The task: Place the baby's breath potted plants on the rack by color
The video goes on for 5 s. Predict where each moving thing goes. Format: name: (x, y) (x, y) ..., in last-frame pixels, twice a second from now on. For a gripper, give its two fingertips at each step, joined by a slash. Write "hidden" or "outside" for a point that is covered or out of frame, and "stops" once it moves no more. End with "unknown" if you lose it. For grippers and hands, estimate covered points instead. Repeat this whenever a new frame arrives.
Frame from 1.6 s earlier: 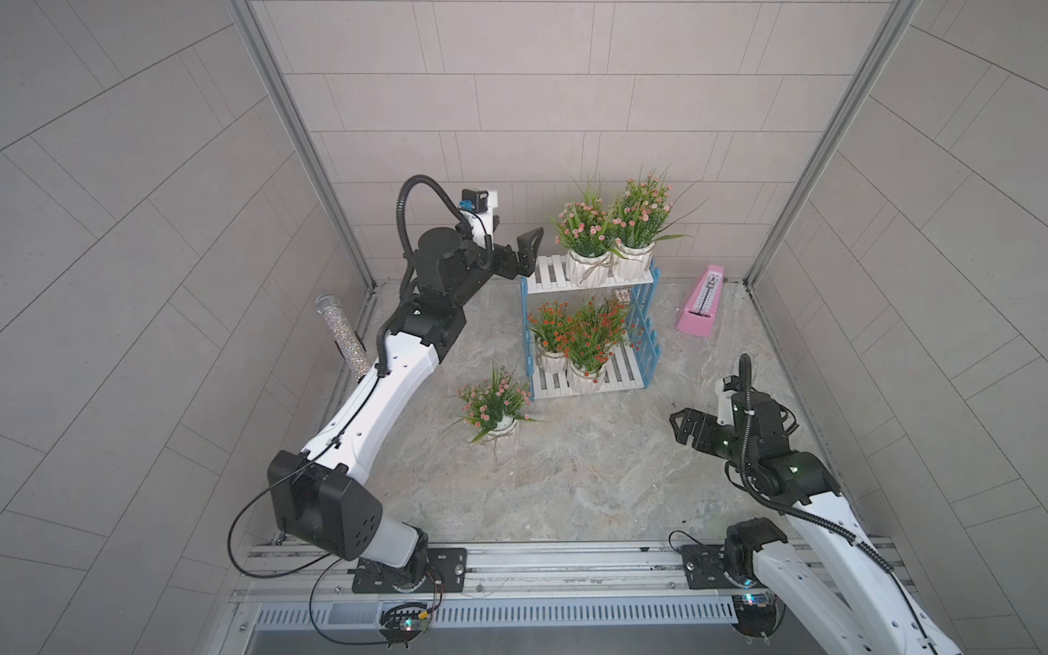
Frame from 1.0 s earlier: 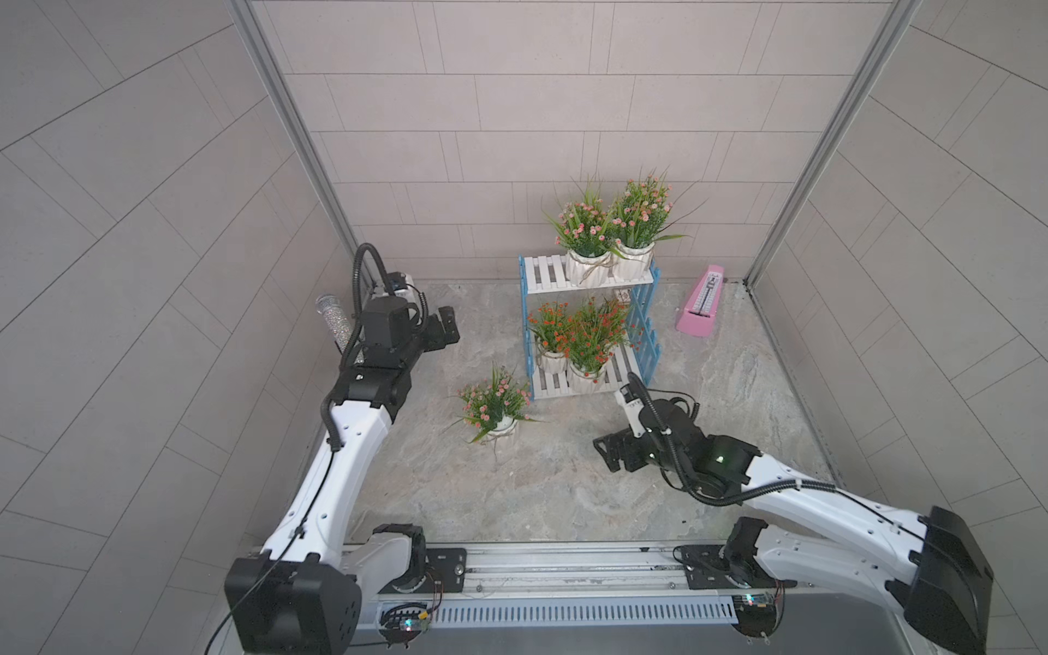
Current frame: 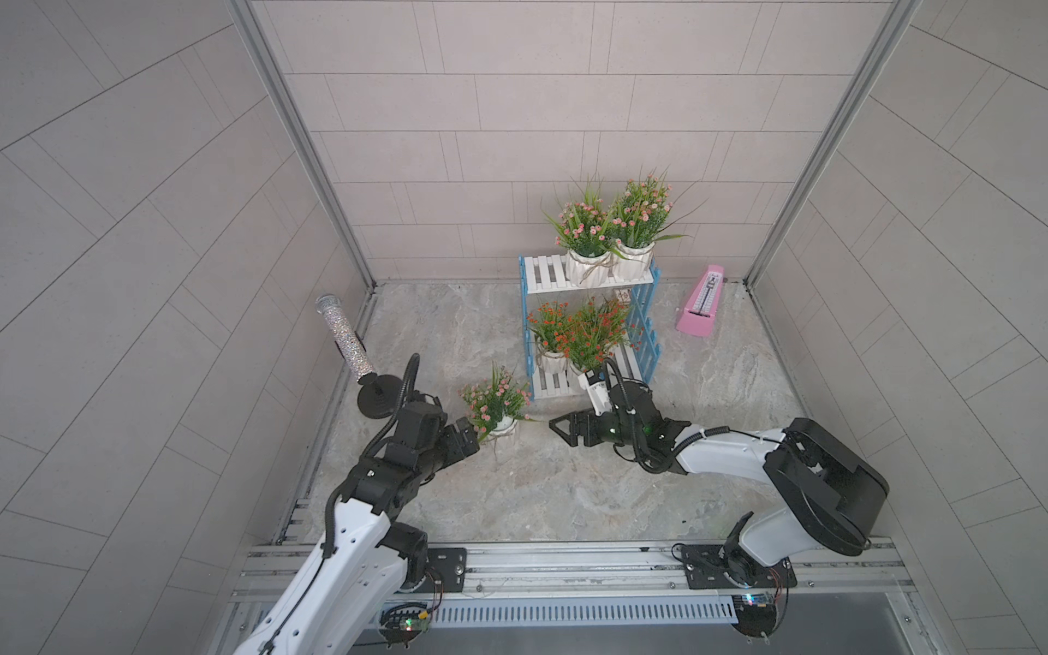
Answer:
pink baby's breath in white pot: (495, 406) (495, 406) (495, 406) (495, 406) (495, 406) (496, 404) (502, 404) (508, 403) (509, 396) (504, 383) (511, 341)
left gripper: (445, 424)/(468, 419) (471, 433)/(497, 435) (496, 441)/(525, 450) (475, 431)/(525, 433) (473, 422)/(525, 421) (477, 418)/(526, 416) (482, 418)/(530, 415) (487, 418)/(535, 414) (486, 411)/(535, 411) (471, 401)/(527, 407) (479, 362)/(530, 367)
right gripper: (571, 445)/(549, 422) (575, 442)/(552, 421) (578, 439)/(555, 419) (582, 440)/(559, 419) (587, 445)/(563, 422) (594, 450)/(570, 426) (596, 453)/(571, 429) (597, 456)/(573, 432) (598, 457)/(575, 431) (606, 456)/(580, 427) (617, 458)/(590, 426)

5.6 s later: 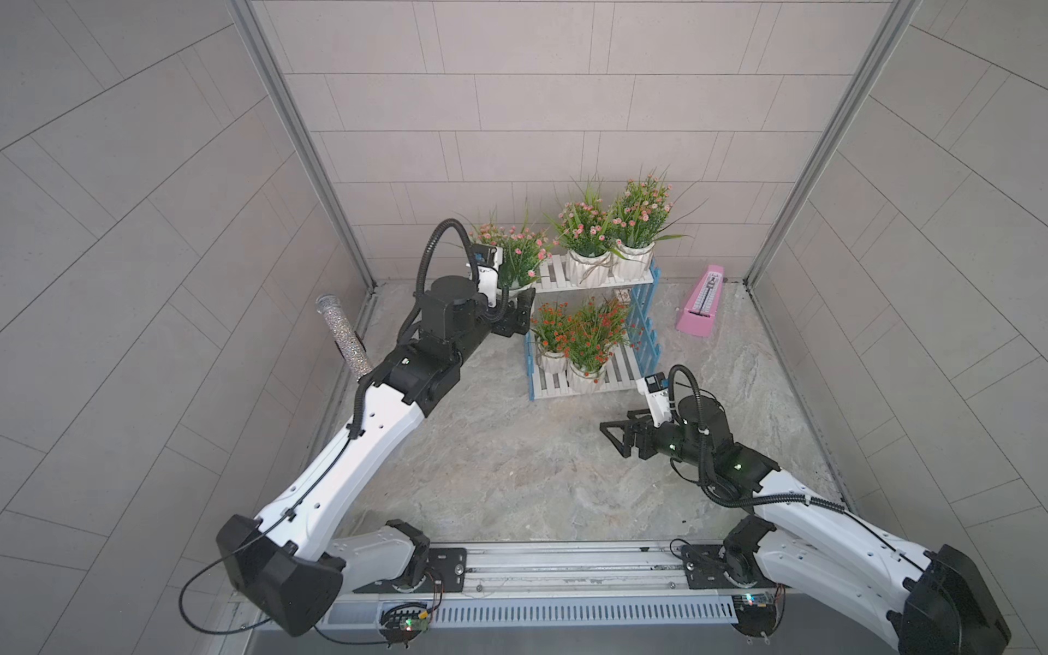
pink baby's breath in white pot: (511, 265) (526, 239) (536, 229) (542, 230) (549, 236) stops
left gripper: (486, 288)/(532, 290) (505, 260)/(547, 260) (519, 247)/(557, 246) (525, 246)/(561, 246) (530, 251)/(568, 251) (530, 254)/(570, 254) (526, 251)/(568, 251) (523, 246)/(567, 246) (518, 238)/(564, 238) (492, 215)/(541, 215) (464, 241)/(509, 241)
right gripper: (624, 457)/(599, 424) (627, 454)/(603, 423) (629, 455)/(606, 422) (630, 454)/(606, 421) (630, 454)/(608, 421) (630, 457)/(608, 424) (627, 454)/(604, 422) (627, 454)/(604, 422) (627, 454)/(604, 422) (625, 447)/(603, 416) (626, 412)/(608, 382)

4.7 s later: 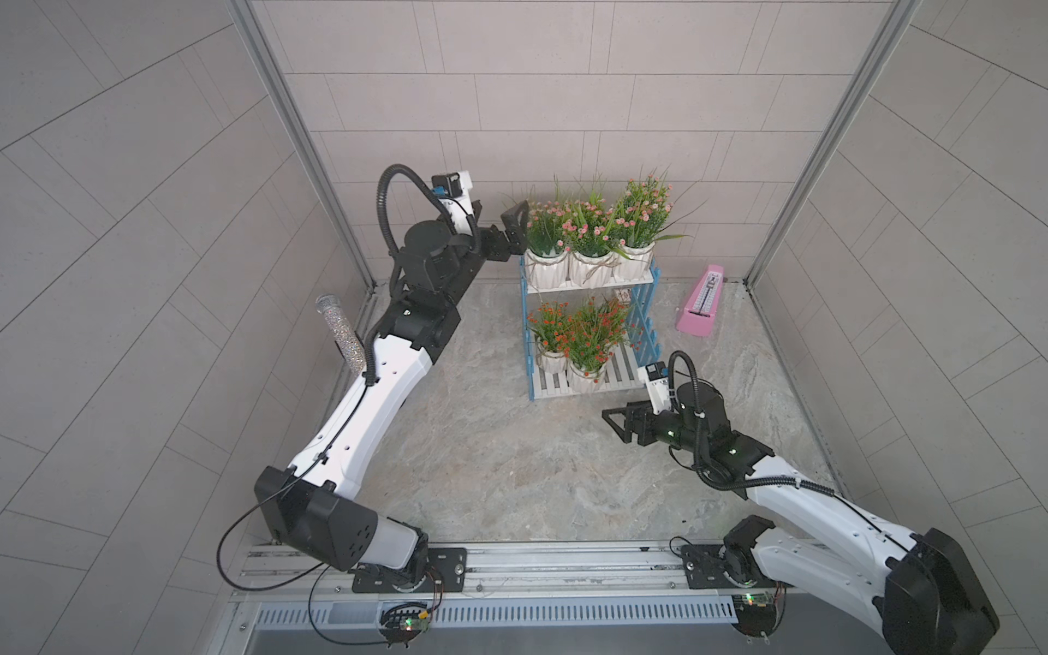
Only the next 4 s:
left gripper: (477, 203)/(526, 203) (456, 267)/(497, 266) (436, 327)/(470, 326) (421, 366)/(448, 366) (418, 364)/(445, 363) (422, 365)/(450, 364) stops
right gripper: (624, 442)/(603, 411) (628, 391)/(612, 363) (647, 353)/(637, 327) (716, 365)/(709, 340) (700, 382)/(702, 358) (682, 391)/(685, 366) (674, 392)/(678, 367) stops

